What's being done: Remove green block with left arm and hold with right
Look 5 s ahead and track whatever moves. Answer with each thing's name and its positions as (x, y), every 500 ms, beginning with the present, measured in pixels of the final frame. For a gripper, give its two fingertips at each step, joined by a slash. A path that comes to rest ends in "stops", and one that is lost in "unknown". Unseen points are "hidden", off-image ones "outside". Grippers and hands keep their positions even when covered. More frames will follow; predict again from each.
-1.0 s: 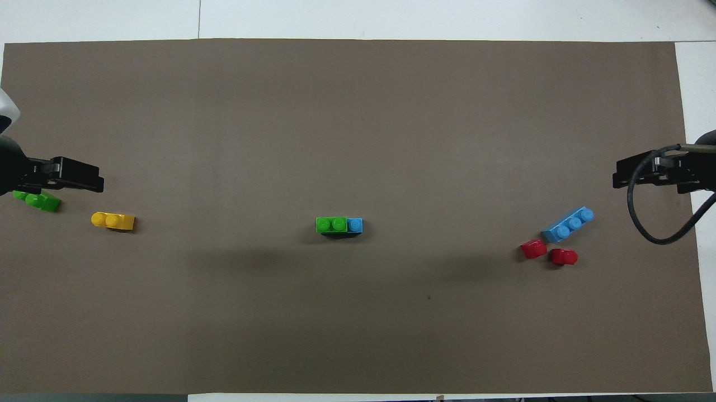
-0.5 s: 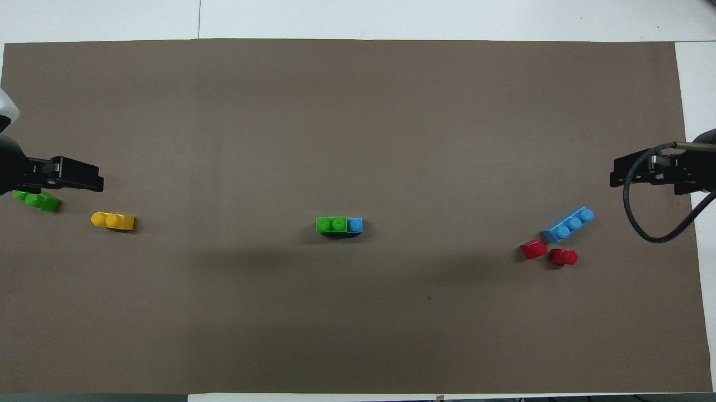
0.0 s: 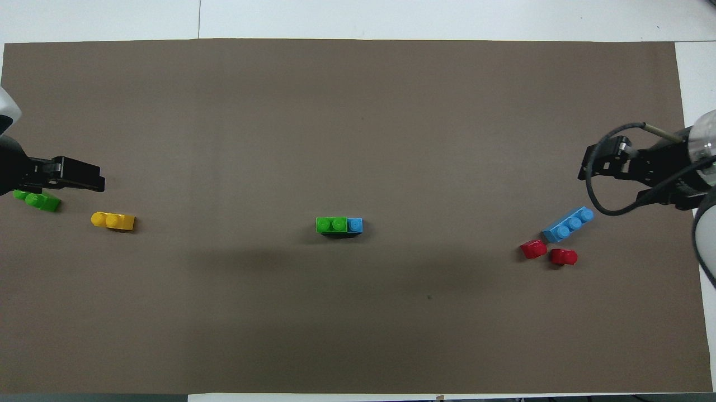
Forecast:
green block: (332, 224) (332, 224) (332, 224) (332, 224) (332, 224) (332, 224) (332, 223) (332, 221) (331, 219) (292, 209) (198, 188)
long blue block: (340, 226) (340, 226) (340, 226) (340, 226) (340, 226) (340, 224) (340, 223) (340, 221) (340, 219) (340, 214) (439, 183)
robot's left gripper: (100, 182)/(40, 187) (175, 183)/(126, 216) (259, 199)/(239, 247) (296, 195)/(299, 240) (306, 197)/(315, 239) (315, 200)/(324, 239) (315, 199)/(324, 238) (320, 205)/(325, 228) (323, 210)/(325, 225) (270, 196)/(270, 213) (176, 172)/(173, 189)
robot's right gripper: (575, 209)/(532, 171) (467, 218)/(451, 170) (405, 225)/(398, 180) (374, 239)/(370, 197) (362, 240)/(359, 201) (360, 238)/(357, 204) (357, 227)/(357, 213) (357, 227)/(357, 213) (358, 224)/(357, 210) (358, 219)/(357, 204) (471, 178)/(468, 162)

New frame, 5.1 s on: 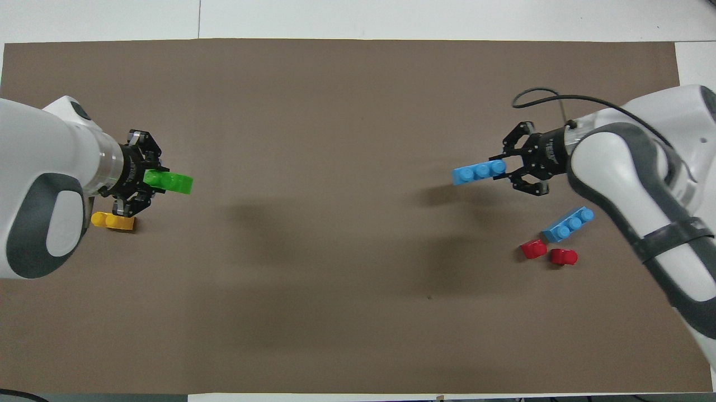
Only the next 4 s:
green block: (168, 181) (124, 161) (142, 159) (156, 156) stops
long blue block: (479, 172) (519, 188) (515, 191) stops
robot's left gripper: (151, 169)/(148, 186) (120, 150)/(115, 165) (140, 149)/(135, 163) (151, 144)/(145, 160) (151, 127)/(136, 163) (128, 128)/(100, 163) (95, 149)/(45, 173) (85, 195)/(25, 205) (87, 193)/(27, 201)
robot's right gripper: (512, 176)/(509, 160) (534, 192)/(531, 177) (529, 195)/(527, 181) (537, 205)/(529, 167) (592, 198)/(563, 162) (692, 184)/(633, 173) (698, 179)/(637, 173) (705, 179)/(642, 174) (705, 178)/(642, 174)

